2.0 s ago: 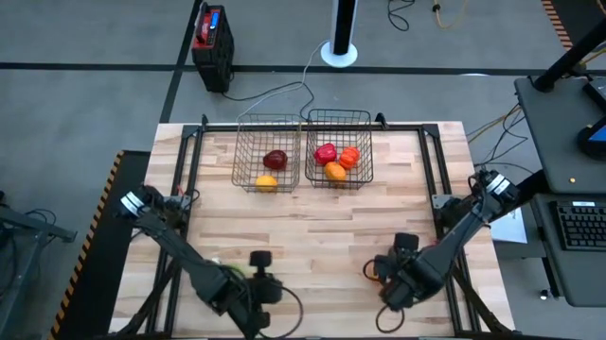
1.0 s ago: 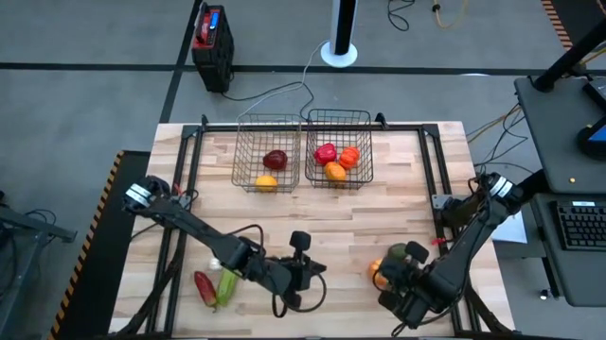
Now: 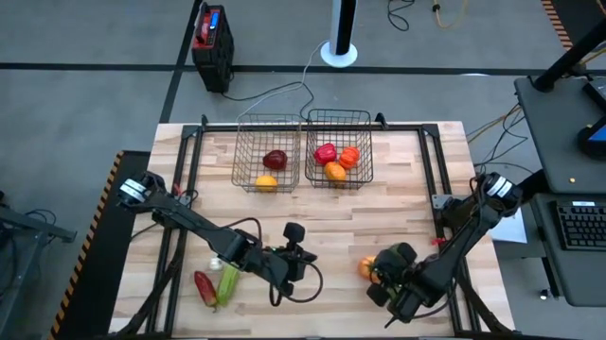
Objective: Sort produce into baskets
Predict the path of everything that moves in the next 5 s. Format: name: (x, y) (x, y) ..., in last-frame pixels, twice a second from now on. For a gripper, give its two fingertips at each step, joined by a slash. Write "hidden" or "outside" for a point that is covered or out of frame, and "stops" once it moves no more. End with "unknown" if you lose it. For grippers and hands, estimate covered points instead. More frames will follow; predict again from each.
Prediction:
orange-yellow fruit: (369, 267) (368, 267) (367, 266) (367, 265) (367, 265) (366, 265) (362, 263) (356, 260) (336, 245) (302, 201) (280, 172)
robot's left gripper: (317, 257)/(317, 257) (320, 270)/(320, 270) (344, 268)/(344, 268) (348, 264)/(348, 264) (348, 263)/(348, 263) (349, 263)/(349, 263) (347, 263)/(347, 263) (326, 255)/(326, 255) (289, 236)/(289, 236) (265, 222)/(265, 222) (256, 208)/(256, 208)
robot's right gripper: (374, 269)/(374, 269) (363, 259)/(363, 259) (375, 265)/(376, 262) (372, 274)/(379, 253) (371, 282)/(380, 258) (364, 282)/(372, 259) (365, 279)/(372, 259) (360, 277)/(368, 257) (337, 257)/(342, 236) (299, 214)/(302, 191) (283, 179)/(288, 158)

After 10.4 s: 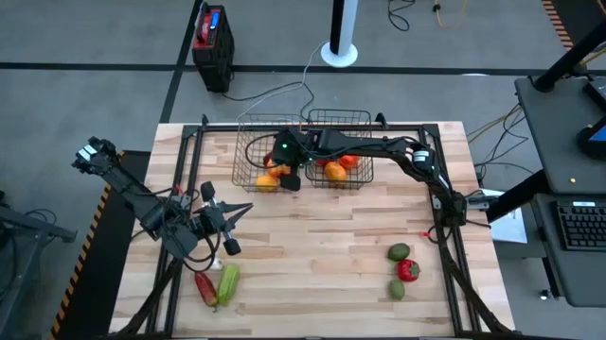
robot's left gripper: (253, 205)/(253, 205) (253, 205)/(253, 205) (253, 205)/(253, 205) (253, 205)/(253, 205) (254, 207)/(254, 207) (255, 209)/(255, 209) (262, 223)/(262, 223) (274, 243)/(274, 243) (282, 267)/(282, 267) (285, 262)/(285, 262) (285, 261)/(285, 261)
robot's right gripper: (279, 176)/(282, 156) (275, 170)/(282, 151) (276, 172)/(282, 152) (274, 174)/(281, 155) (274, 175)/(280, 154) (283, 173)/(288, 149) (319, 230)/(321, 203) (344, 264)/(346, 238) (364, 265)/(373, 241) (395, 252)/(402, 228) (399, 253)/(405, 229)

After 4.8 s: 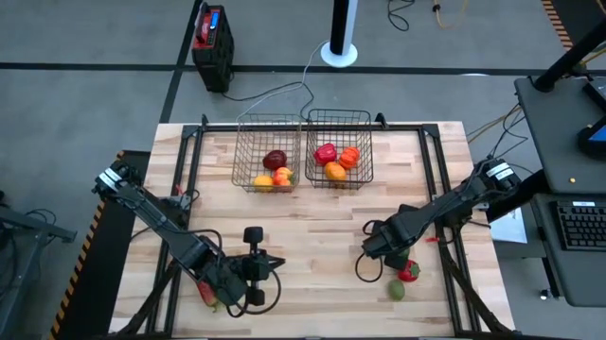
robot's right gripper: (400, 253)/(406, 229) (390, 247)/(397, 224) (395, 249)/(396, 224) (395, 249)/(395, 225) (389, 243)/(391, 227) (389, 238)/(390, 231) (396, 235)/(400, 226) (391, 244)/(403, 227) (392, 242)/(399, 232) (389, 245)/(397, 232) (387, 244)/(392, 234)

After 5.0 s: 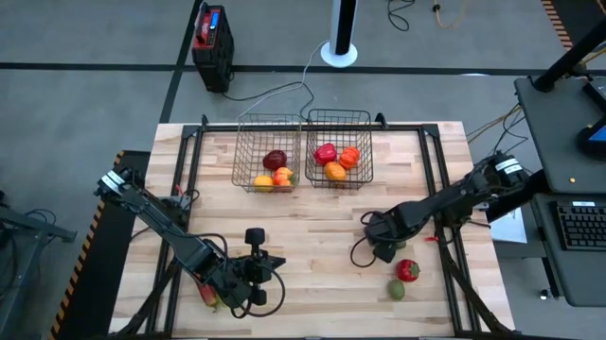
dark green avocado: (397, 243) (333, 241) (308, 247) (309, 250) (305, 250) (302, 249) (301, 245) (299, 241) (285, 201) (271, 157) (261, 140)
robot's left gripper: (285, 260)/(285, 260) (291, 265)/(291, 265) (288, 278)/(288, 278) (287, 250)/(287, 258) (296, 238)/(298, 258) (308, 245)/(309, 265) (308, 248)/(308, 261) (306, 242)/(307, 255) (283, 199)/(288, 210) (263, 147)/(269, 156) (255, 139)/(261, 146)
robot's right gripper: (387, 244)/(392, 234) (319, 243)/(321, 232) (304, 255)/(302, 240) (305, 256)/(303, 241) (302, 254)/(301, 239) (297, 257)/(296, 242) (297, 260)/(295, 239) (300, 253)/(300, 227) (318, 216)/(327, 193) (318, 218)/(327, 196) (317, 219)/(326, 198)

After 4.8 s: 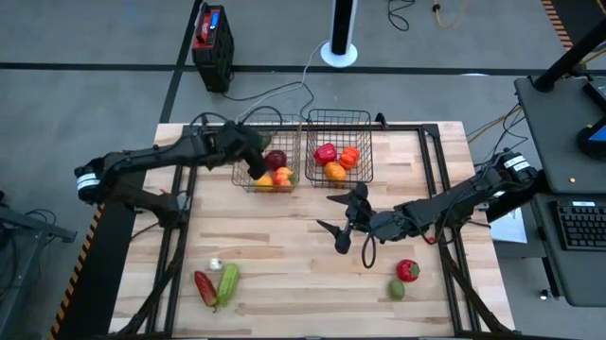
robot's left gripper: (256, 142)/(262, 150) (258, 144)/(264, 152) (255, 133)/(259, 142) (255, 134)/(259, 142) (255, 134)/(260, 143) (253, 132)/(259, 142) (254, 132)/(260, 143) (258, 149)/(264, 163) (250, 217)/(254, 233) (232, 262)/(239, 275) (223, 272)/(235, 284)

